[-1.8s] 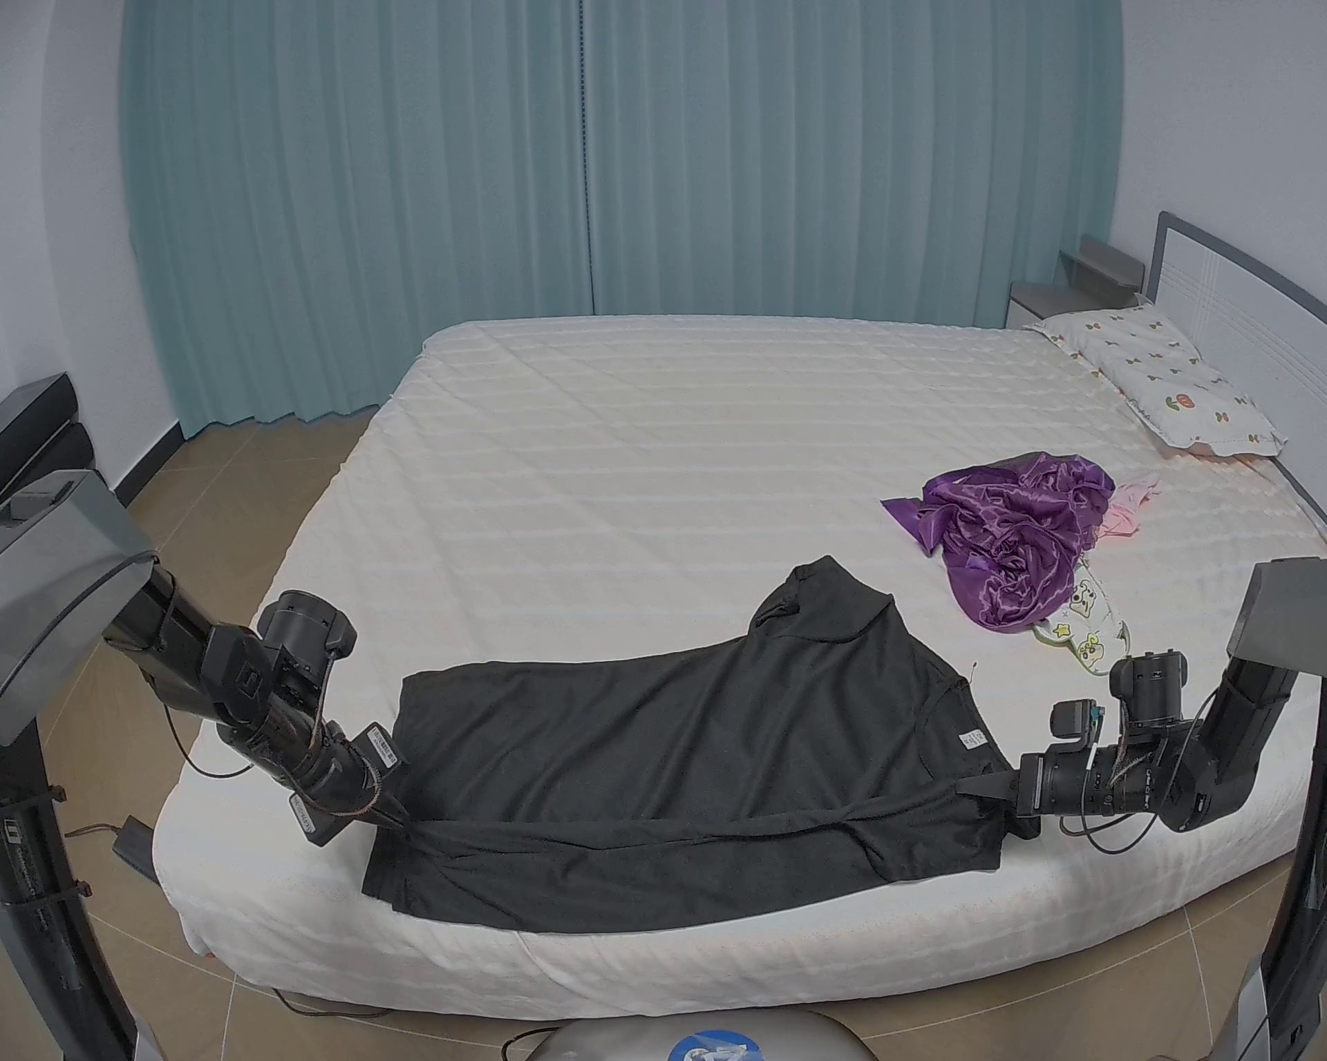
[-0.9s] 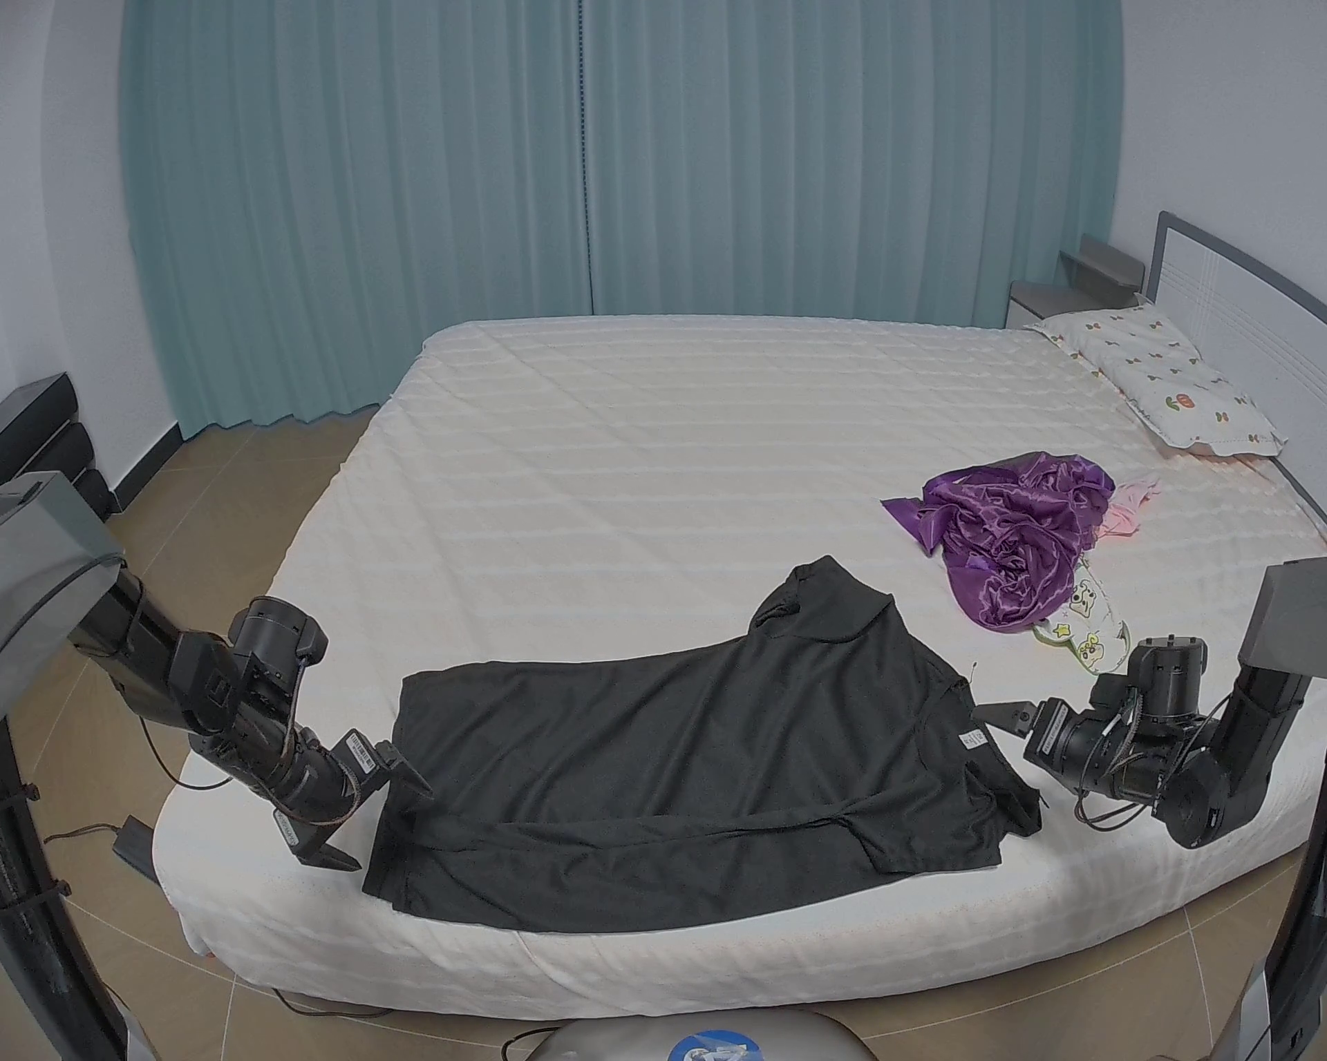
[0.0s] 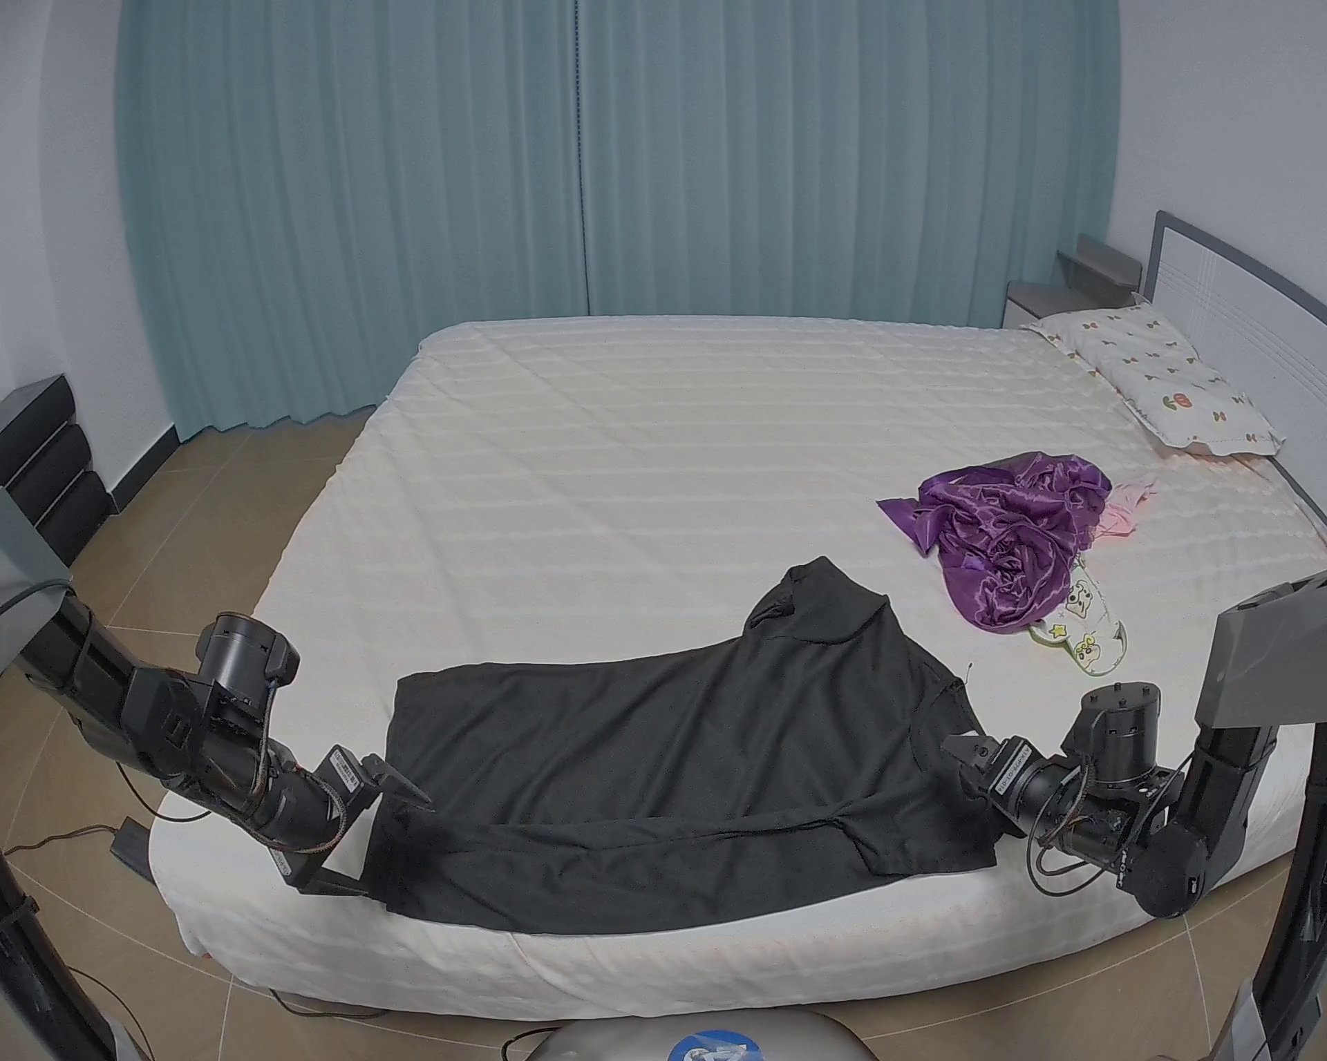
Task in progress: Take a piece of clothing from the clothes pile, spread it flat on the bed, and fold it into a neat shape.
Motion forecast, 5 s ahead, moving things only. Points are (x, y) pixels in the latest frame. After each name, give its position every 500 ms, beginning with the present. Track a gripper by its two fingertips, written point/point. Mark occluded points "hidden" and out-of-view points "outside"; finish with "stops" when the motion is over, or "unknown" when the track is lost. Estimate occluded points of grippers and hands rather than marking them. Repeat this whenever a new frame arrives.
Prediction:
black T-shirt: (699, 769) (647, 773) stops
robot's left gripper: (368, 886)/(431, 807) (345, 857)/(404, 780) (314, 851)/(369, 779) (329, 829)/(347, 806) (318, 800)/(320, 795) stops
robot's right gripper: (952, 738)/(1007, 791) (953, 739)/(1005, 792) (951, 750)/(1003, 800) (950, 754)/(1003, 804) (950, 752)/(1003, 802) (931, 751)/(983, 797) (879, 748)/(936, 787) (851, 755)/(911, 786) (891, 772)/(894, 773) (929, 740)/(932, 742) (923, 744)/(926, 746)

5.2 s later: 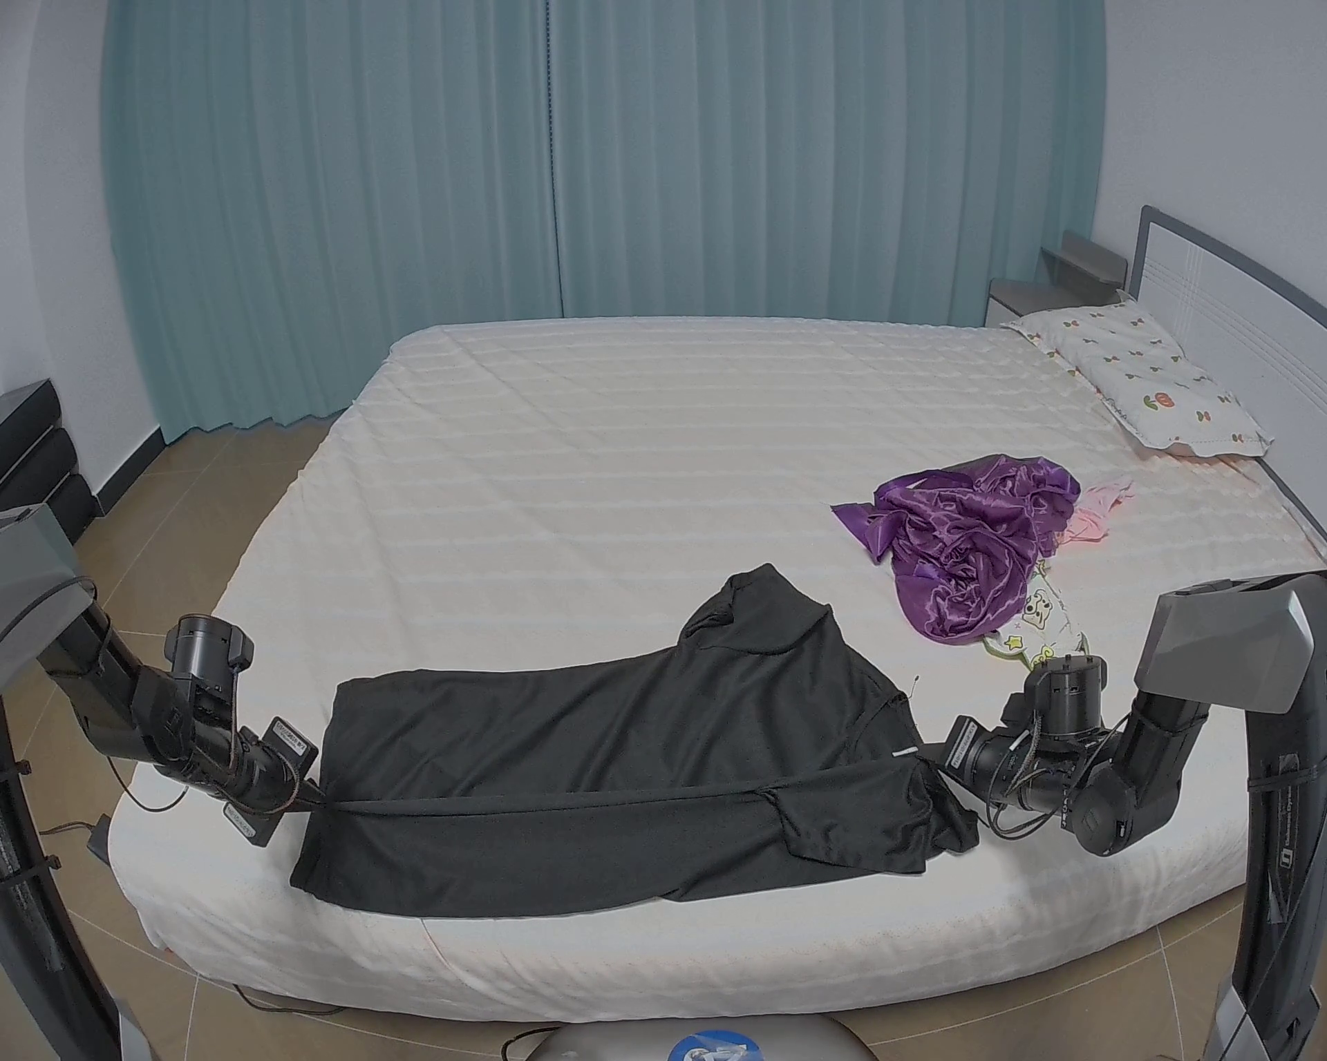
robot's left gripper: (321, 802)/(323, 798) (322, 803)/(325, 799) (324, 806)/(327, 802) (323, 804)/(326, 800) (316, 820)/(330, 800) (290, 848)/(346, 785) (281, 862)/(347, 844) (314, 874)/(322, 873) (299, 899)/(303, 898) (260, 884)/(330, 859) (278, 815)/(327, 746)
robot's right gripper: (926, 744)/(929, 746) (914, 724)/(949, 753) (920, 707)/(963, 760) (919, 712)/(961, 767) (915, 719)/(958, 775) (916, 721)/(958, 777) (915, 723)/(959, 778) (913, 723)/(956, 777) (913, 726)/(957, 781) (903, 735)/(949, 788) (884, 739)/(934, 789)

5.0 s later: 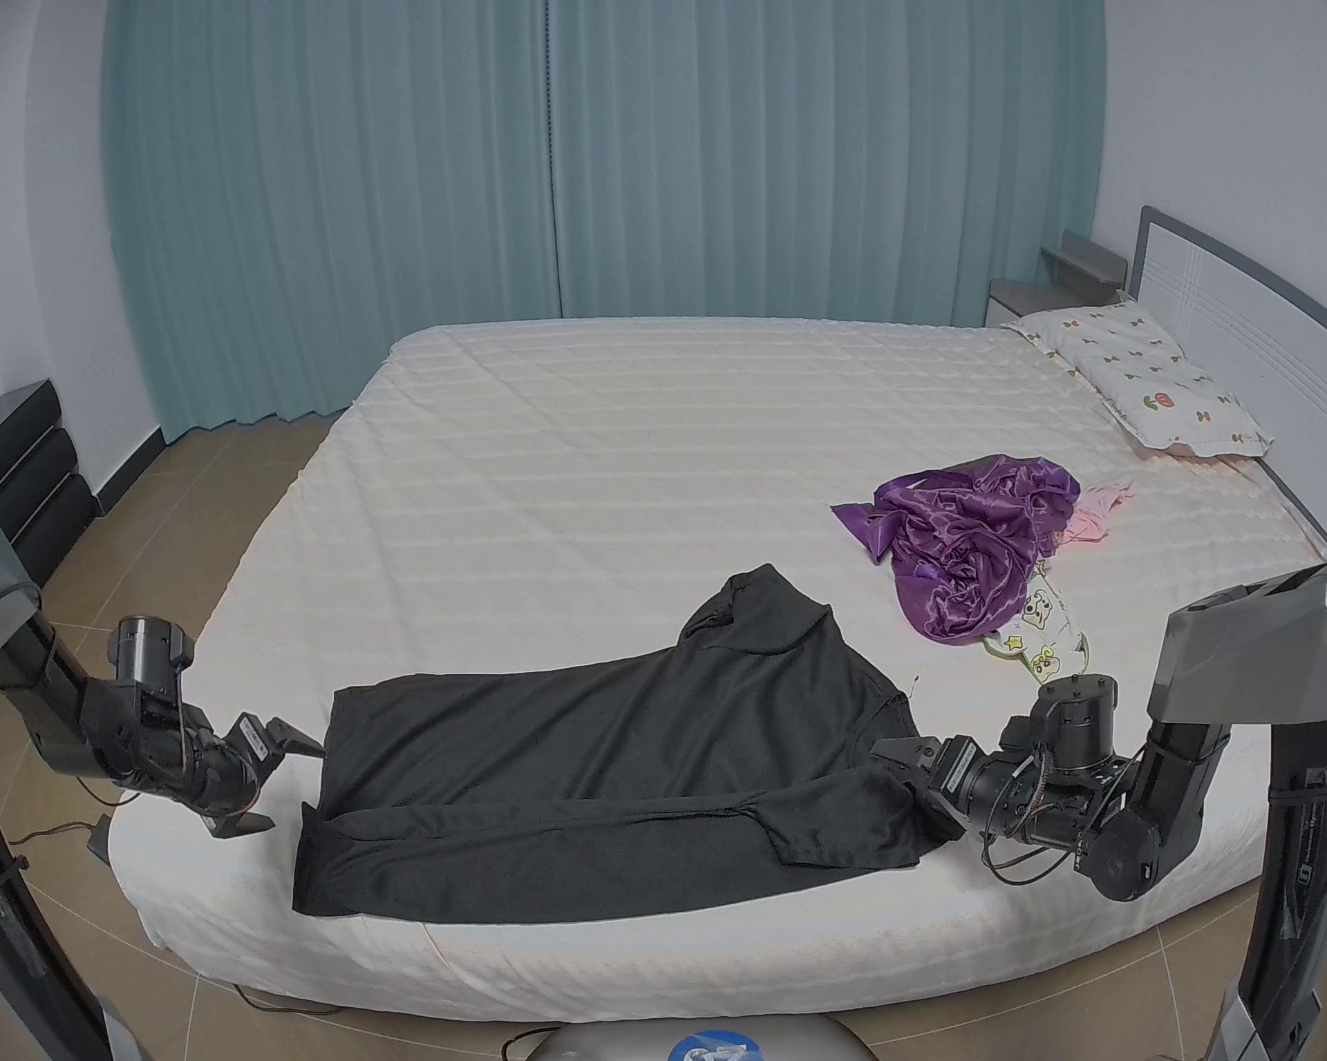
robot's left gripper: (278, 815)/(327, 746) (296, 823)/(344, 753) (297, 824)/(344, 755) (297, 824)/(345, 755) (297, 824)/(344, 754) (297, 823)/(344, 753) (298, 825)/(347, 757) (322, 807)/(329, 798) (308, 807)/(312, 803) (295, 803)/(298, 800) (296, 807)/(299, 803)
robot's right gripper: (884, 739)/(934, 789) (913, 722)/(961, 774) (872, 761)/(923, 810) (895, 753)/(943, 804) (911, 735)/(958, 787) (840, 763)/(898, 802) (854, 755)/(917, 788) (862, 765)/(925, 794) (869, 767)/(932, 794) (859, 758)/(920, 786) (847, 752)/(903, 779)

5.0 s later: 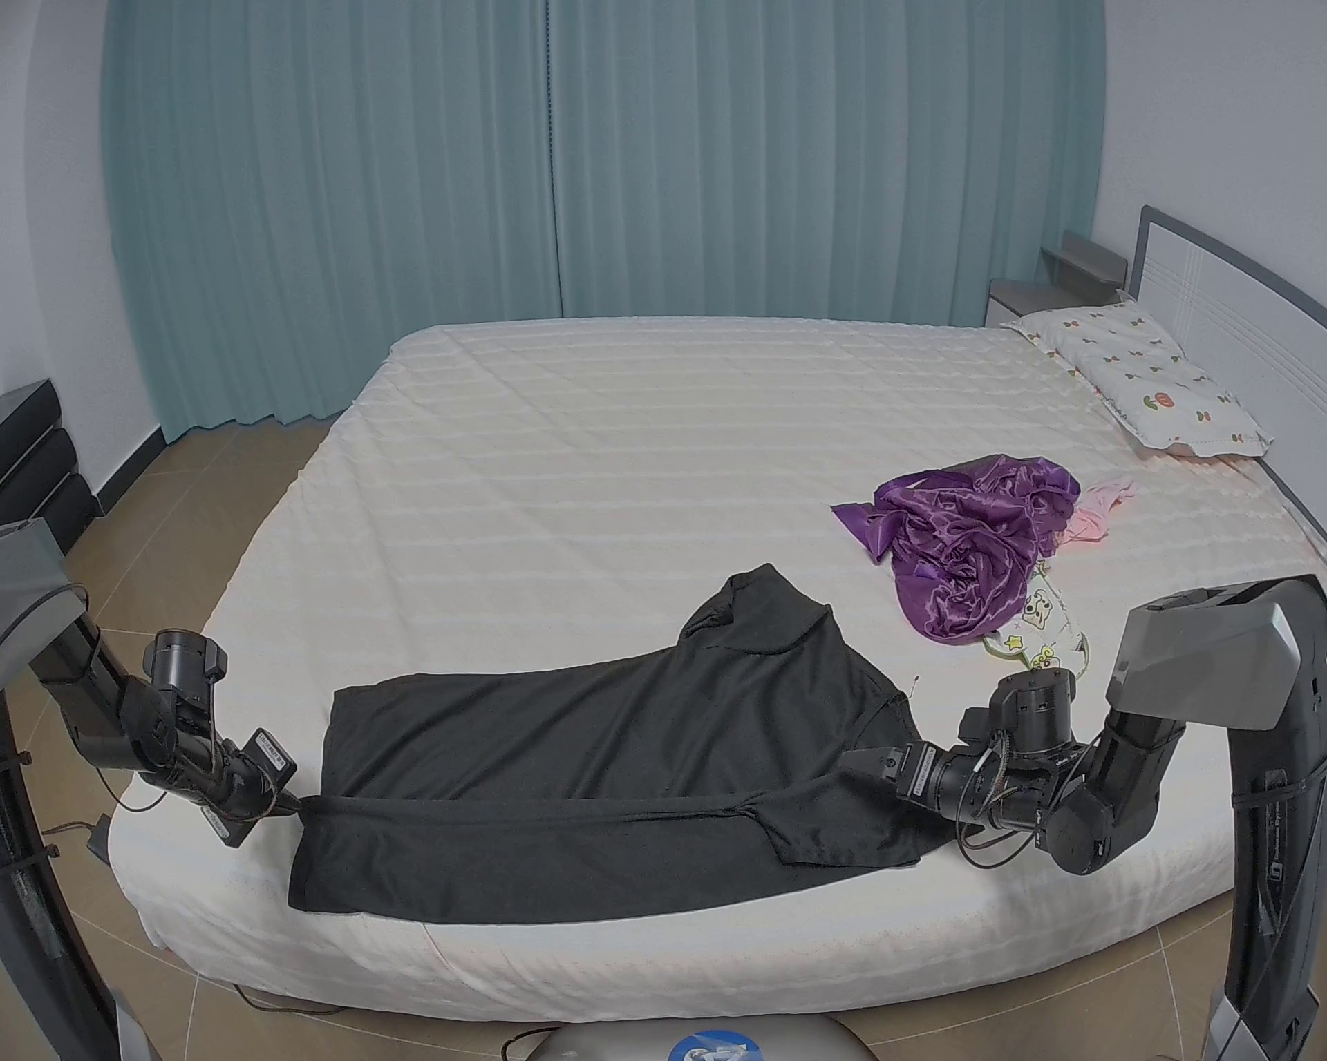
black T-shirt: (639, 773) (639, 773) (639, 773) (639, 773) (644, 773) (657, 775) (663, 781) (663, 792) (663, 804) stops
robot's left gripper: (296, 807)/(299, 803) (297, 809)/(300, 805) (298, 812)/(303, 807) (278, 842)/(330, 780) (269, 840)/(318, 776) (269, 836)/(317, 772) (283, 784)/(329, 712) (323, 741)/(371, 672) (347, 740)/(404, 688) (347, 726)/(402, 684) (346, 737)/(399, 702)
robot's right gripper: (847, 752)/(903, 779) (888, 767)/(891, 768) (898, 763)/(902, 766) (885, 719)/(930, 769) (912, 708)/(950, 765) (911, 708)/(950, 766) (911, 705)/(950, 762) (907, 709)/(948, 765) (901, 711)/(943, 767) (898, 717)/(939, 772) (895, 720)/(935, 775)

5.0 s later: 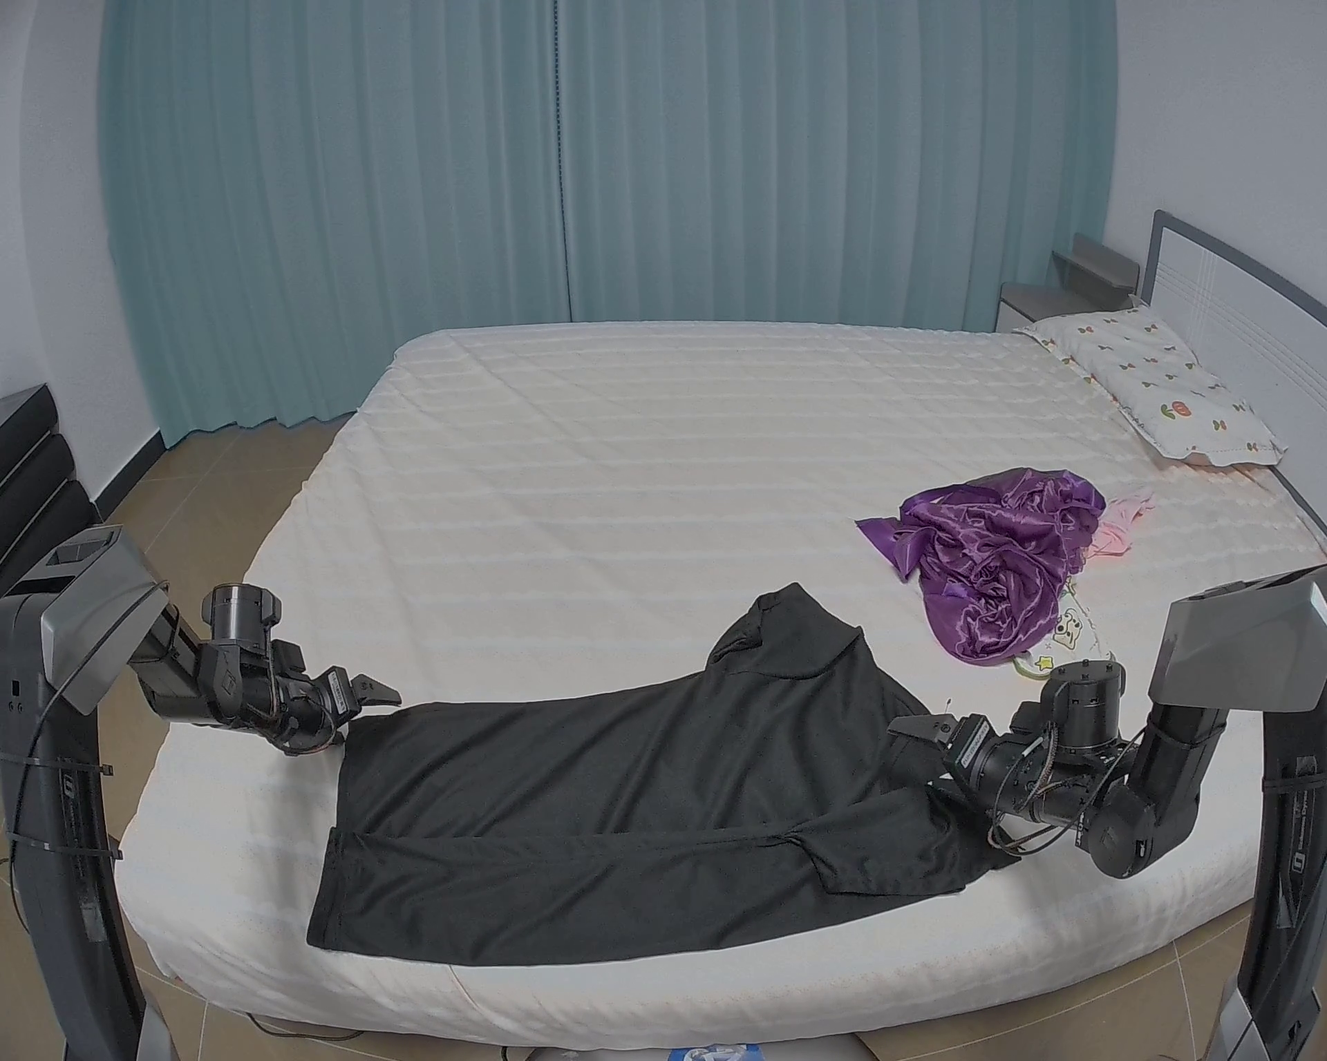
robot's left gripper: (346, 737)/(399, 702) (370, 721)/(374, 719) (368, 716)/(371, 713) (367, 718)/(370, 715) (367, 718)/(370, 715) (366, 715)/(369, 712) (357, 685)/(359, 682) (350, 691)/(353, 689) (342, 689)/(345, 687) (324, 679)/(327, 676) (332, 687)/(335, 685)
robot's right gripper: (895, 720)/(935, 775) (874, 688)/(921, 736) (856, 606)/(920, 632) (830, 593)/(895, 606) (819, 615)/(870, 625) (851, 610)/(856, 611) (863, 600)/(867, 601) (876, 586)/(881, 588) (887, 586)/(891, 589) (878, 576)/(882, 578) (884, 586)/(889, 588)

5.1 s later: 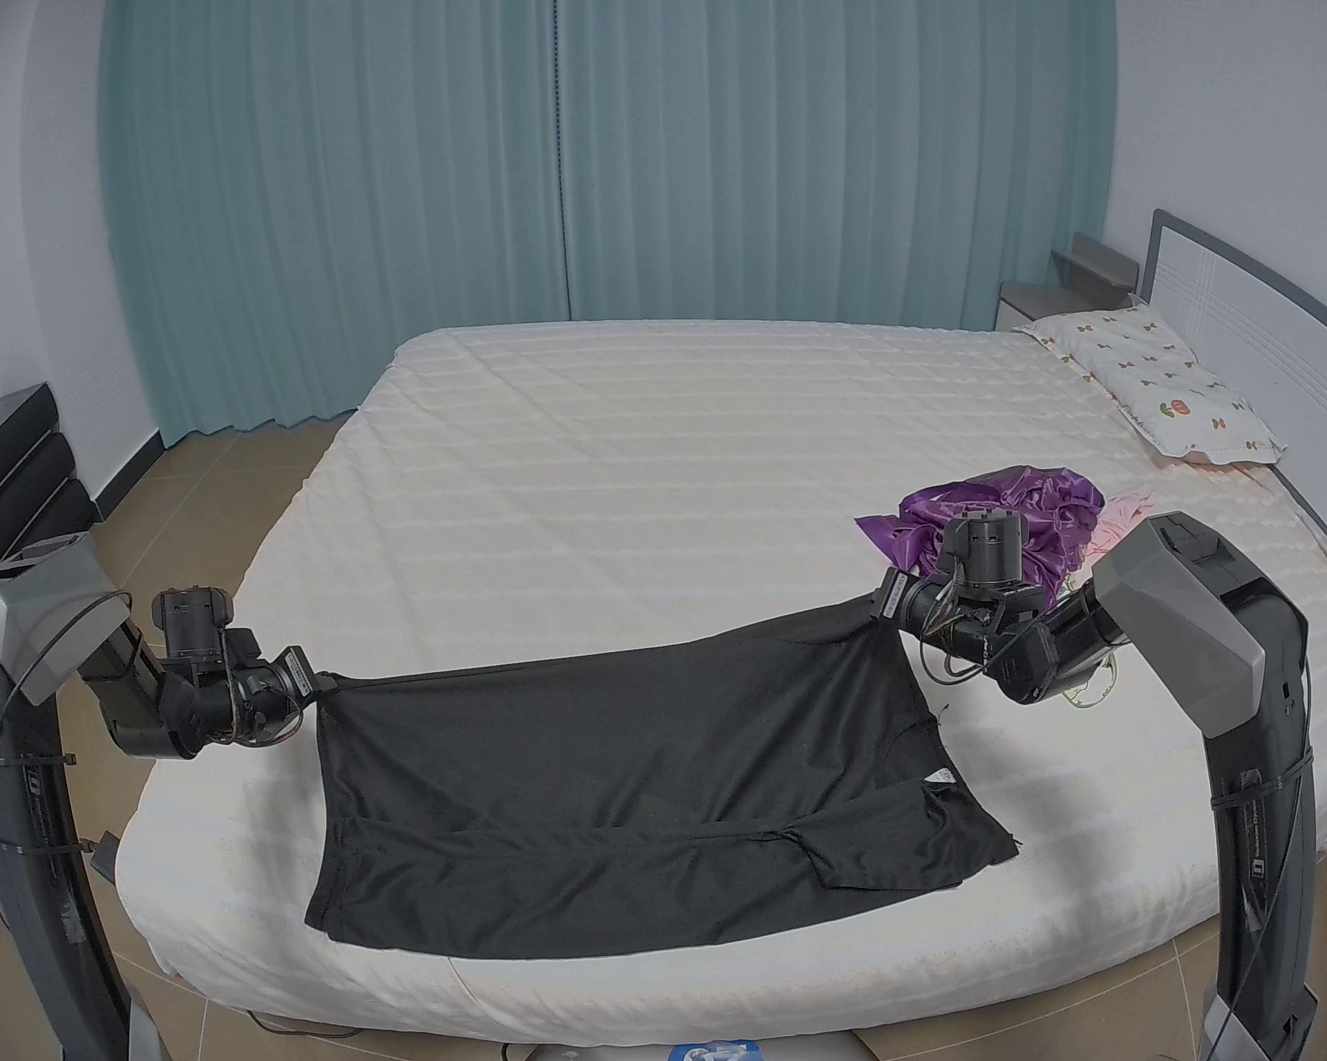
black T-shirt: (649, 785) (650, 791) (651, 796) (649, 816) (655, 833) stops
robot's left gripper: (331, 687)/(334, 684) (330, 693)/(333, 690) (328, 702)/(331, 700) (327, 728)/(331, 727) (337, 792)/(342, 791) (302, 799)/(365, 783) (293, 810)/(352, 765) (323, 787)/(353, 767) (313, 794)/(318, 791) (320, 794)/(325, 791) (319, 770)/(324, 766)
robot's right gripper: (881, 589)/(885, 591) (894, 587)/(898, 589) (909, 611)/(914, 613) (921, 677)/(926, 678) (918, 749)/(923, 750) (882, 726)/(949, 756) (893, 715)/(951, 765) (910, 721)/(962, 777) (910, 737)/(964, 792) (897, 727)/(949, 786) (867, 705)/(915, 778)

